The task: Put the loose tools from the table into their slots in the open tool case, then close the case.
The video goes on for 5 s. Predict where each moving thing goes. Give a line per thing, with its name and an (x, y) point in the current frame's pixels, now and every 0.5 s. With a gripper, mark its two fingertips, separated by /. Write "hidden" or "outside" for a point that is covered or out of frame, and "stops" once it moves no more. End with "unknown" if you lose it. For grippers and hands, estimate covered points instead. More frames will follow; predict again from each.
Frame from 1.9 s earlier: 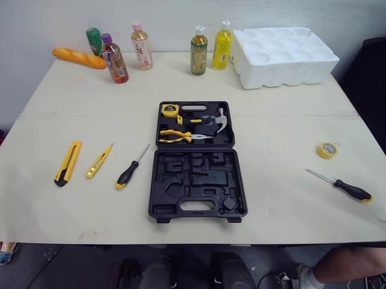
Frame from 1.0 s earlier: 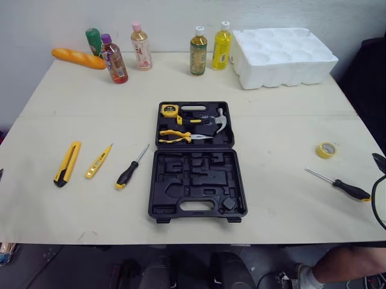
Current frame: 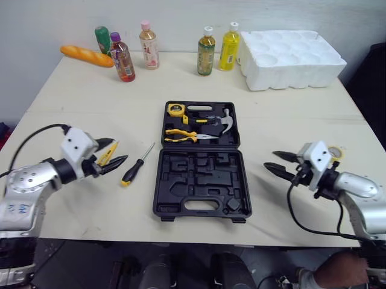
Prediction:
black tool case: (201, 164) (201, 164) (201, 164) (205, 166) (216, 171) (222, 183) (220, 189) (218, 191) (216, 191) (213, 191) (209, 191)
black and yellow screwdriver: (135, 168) (135, 168) (136, 168) (136, 168) hidden (154, 161) (149, 163) (144, 165) (140, 165) (135, 166) (131, 167)
black and yellow screwdriver: hidden hidden hidden (356, 196) (365, 203) (367, 206) (361, 201) (356, 198) (353, 195) (349, 192) (344, 188)
left gripper: (115, 140)/(128, 155) (133, 142)/(141, 154) (152, 145)/(154, 152) (166, 148)/(166, 152) (176, 151)/(175, 155) (182, 161)/(180, 166) (179, 166)/(178, 170) (139, 160)/(146, 170) (75, 148)/(94, 166) outside outside
right gripper: (272, 152)/(264, 164) (261, 150)/(255, 159) (250, 149)/(247, 154) (246, 150)/(246, 154) (255, 156)/(254, 161) (261, 170)/(261, 175) (260, 175)/(260, 180) (297, 170)/(289, 179) (358, 158)/(338, 174) outside outside

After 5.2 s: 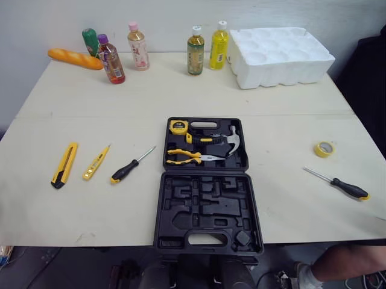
black tool case: (207, 191) (210, 191) (212, 190) (213, 190) (212, 190) (214, 190) stops
black and yellow screwdriver: (129, 168) (131, 167) (134, 166) (135, 165) (134, 165) (137, 165) (139, 166) (149, 159) (193, 167) (205, 173) (197, 176)
black and yellow screwdriver: (342, 186) hidden hidden hidden hidden hidden hidden hidden (353, 193) stops
left gripper: outside outside outside (114, 159)/(128, 180) (126, 161)/(139, 180) (135, 164)/(142, 176) (135, 165)/(141, 175) (144, 157)/(146, 169) (186, 163)/(183, 178) (199, 168)/(195, 180) (194, 170)/(191, 182)
right gripper: outside outside outside (268, 140)/(256, 172) (253, 150)/(245, 184) (250, 152)/(242, 187) (250, 153)/(242, 187) (264, 155)/(254, 188) (275, 159)/(265, 191) (276, 164)/(266, 195) (273, 164)/(264, 195)

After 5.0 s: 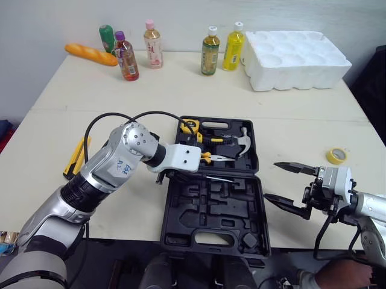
left gripper: (194, 170)/(191, 182) (197, 173)/(193, 184) (199, 172)/(195, 183) (200, 171)/(197, 183) (202, 173)/(198, 185) (203, 174)/(199, 187) (207, 167)/(202, 184) (209, 162)/(204, 180) (200, 178)/(199, 184) (203, 178)/(202, 184) (204, 180)/(203, 185)
right gripper: (273, 164)/(264, 195) (271, 165)/(262, 196) (270, 166)/(260, 197) (269, 166)/(259, 197) (267, 166)/(258, 197) (266, 166)/(256, 197) (265, 165)/(255, 196) (265, 164)/(254, 194) (265, 164)/(254, 195) (265, 167)/(255, 197) (266, 169)/(256, 200)

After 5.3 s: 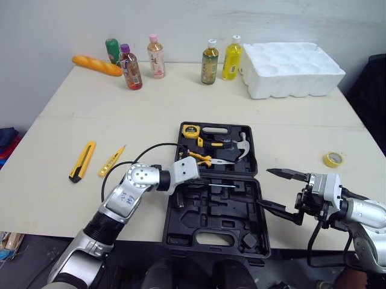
black and yellow screwdriver: (350, 195) (356, 196) (356, 197) (352, 194) (346, 190) (352, 194) (350, 192) (349, 191) (350, 191) (347, 190) (345, 188)
left gripper: (204, 181)/(203, 186) (162, 152)/(168, 172) (28, 173)/(57, 184) (0, 196)/(11, 205) (0, 185)/(15, 196) (27, 158)/(58, 170) (127, 149)/(141, 173) (170, 169)/(176, 202) (182, 174)/(185, 210) (186, 176)/(189, 214) (188, 177)/(190, 215)
right gripper: (266, 170)/(256, 201) (302, 161)/(288, 190) (385, 172)/(373, 192) outside outside (370, 158)/(340, 174) (376, 170)/(356, 192) (378, 187)/(363, 208) (375, 192)/(360, 210) (370, 190)/(354, 208) (355, 188)/(346, 199)

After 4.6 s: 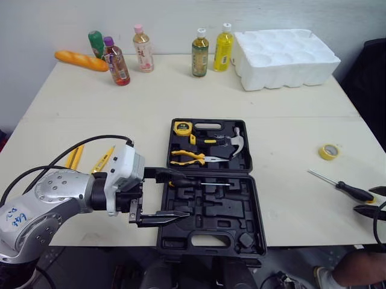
black and yellow screwdriver: (347, 189) (344, 187) (316, 176) (287, 169) (253, 183) (218, 196) (224, 193) (225, 193) (227, 190) stops
left gripper: (187, 176)/(190, 214) (188, 178)/(191, 216) (178, 172)/(183, 208) (169, 168)/(175, 203) (161, 174)/(167, 208) (153, 181)/(159, 213) (153, 179)/(159, 211) (154, 177)/(160, 208) (154, 176)/(161, 208) (160, 167)/(168, 200) (165, 164)/(172, 199)
right gripper: (369, 190)/(353, 208) (351, 187)/(344, 196) (323, 175)/(318, 185) (292, 167)/(290, 179) (256, 179)/(254, 191) (220, 191)/(218, 203) (224, 188)/(223, 199) (224, 188)/(223, 200) (229, 181)/(230, 208) (229, 180)/(237, 212) (220, 178)/(224, 201)

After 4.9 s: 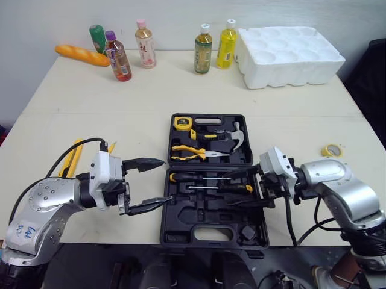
left gripper: (166, 162)/(173, 197) (162, 173)/(167, 207) (160, 175)/(166, 209) (160, 173)/(165, 207) (96, 172)/(112, 198) (16, 172)/(45, 187) outside outside (11, 173)/(42, 179) (40, 162)/(68, 174) (78, 156)/(103, 167)
right gripper: (221, 176)/(226, 204) (217, 182)/(218, 188) (215, 185)/(215, 190) (212, 187)/(213, 192) (274, 171)/(264, 182) (352, 150)/(328, 170) outside (385, 160)/(376, 178) (344, 145)/(328, 164) (292, 138)/(275, 163) (265, 145)/(254, 176)

